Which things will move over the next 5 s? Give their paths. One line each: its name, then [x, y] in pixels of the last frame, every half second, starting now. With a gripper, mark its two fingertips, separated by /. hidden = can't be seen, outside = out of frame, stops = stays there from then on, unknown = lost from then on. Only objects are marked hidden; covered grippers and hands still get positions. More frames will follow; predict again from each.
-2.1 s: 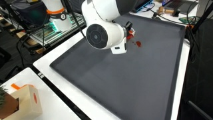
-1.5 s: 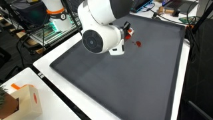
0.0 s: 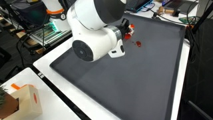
white plastic spoon: [129, 28] [131, 21] [136, 13] [141, 6] [142, 6] [138, 16] [134, 25] [136, 23] [139, 16] [141, 13] [143, 14]
gripper: [126, 31]/[127, 29] [128, 25]/[129, 22] [132, 16]/[133, 13] [136, 8]/[137, 5] [136, 6]/[138, 3] [133, 17]/[134, 14] [131, 22]/[132, 19] [133, 19]/[135, 17] [139, 8]/[141, 6] [143, 1]/outside [144, 0]/outside

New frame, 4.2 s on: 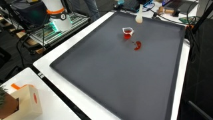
white plastic spoon: [140, 13] [141, 14] [143, 14] [145, 15] [147, 21] [148, 26] [148, 30] [149, 33] [150, 33] [152, 31] [152, 28]
gripper: [141, 4]/[142, 2] [143, 0]/outside [146, 1]/[146, 0] [149, 4]/[149, 4] [150, 10]/[150, 10] [150, 16]/[150, 17] [150, 21]/[150, 21] [151, 24]/[151, 24] [153, 24]/[153, 24] [154, 21]/[154, 21] [154, 18]/[155, 18]

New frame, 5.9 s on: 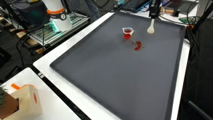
white plastic spoon: [152, 25] [149, 25] [144, 27] [142, 28] [141, 29] [139, 30] [138, 31] [139, 30] [140, 26] [140, 21] [140, 16]
gripper: [153, 19]/[154, 17] [149, 20]/[150, 18] [143, 24]/[144, 22] [140, 26]/[141, 24] [138, 27]/[139, 25] [136, 29]/[137, 27] [136, 30]/[137, 28] [136, 29]/[137, 27] [138, 24]/[139, 22] [138, 17]/[139, 15] [139, 9]/[140, 7]

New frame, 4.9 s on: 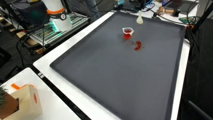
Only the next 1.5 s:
white plastic spoon: [140, 16] [140, 11] [140, 8] [140, 8]
gripper: [139, 10]/[140, 8] [140, 2]/[141, 1] outside outside

